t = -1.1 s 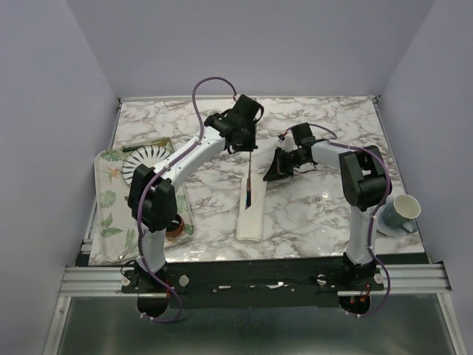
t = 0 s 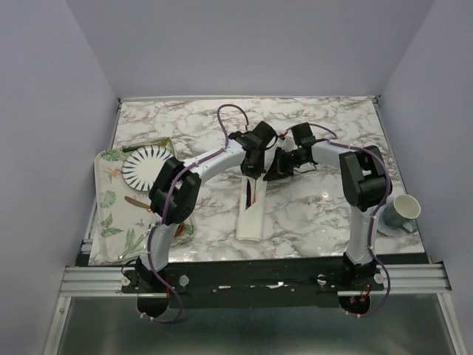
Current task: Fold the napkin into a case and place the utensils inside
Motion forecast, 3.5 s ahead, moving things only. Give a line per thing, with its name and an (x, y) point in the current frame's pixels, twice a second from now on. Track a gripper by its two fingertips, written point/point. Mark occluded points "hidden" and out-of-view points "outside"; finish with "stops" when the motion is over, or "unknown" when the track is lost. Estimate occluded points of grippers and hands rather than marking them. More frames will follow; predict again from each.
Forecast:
copper fork: (255, 189) (256, 194) (258, 200) stops
robot's left gripper: (257, 178)/(257, 178) (257, 188)/(257, 188) (260, 193)/(260, 193) (259, 197)/(259, 197) (256, 197)/(261, 197) (245, 171)/(258, 173) (210, 129)/(232, 130) (168, 119)/(189, 119)
robot's right gripper: (265, 179)/(265, 179) (266, 179)/(266, 179) (266, 179)/(266, 179) (266, 179)/(266, 179) (266, 179)/(266, 179) (266, 179)/(266, 179) (261, 159)/(275, 161) (304, 146)/(322, 140)

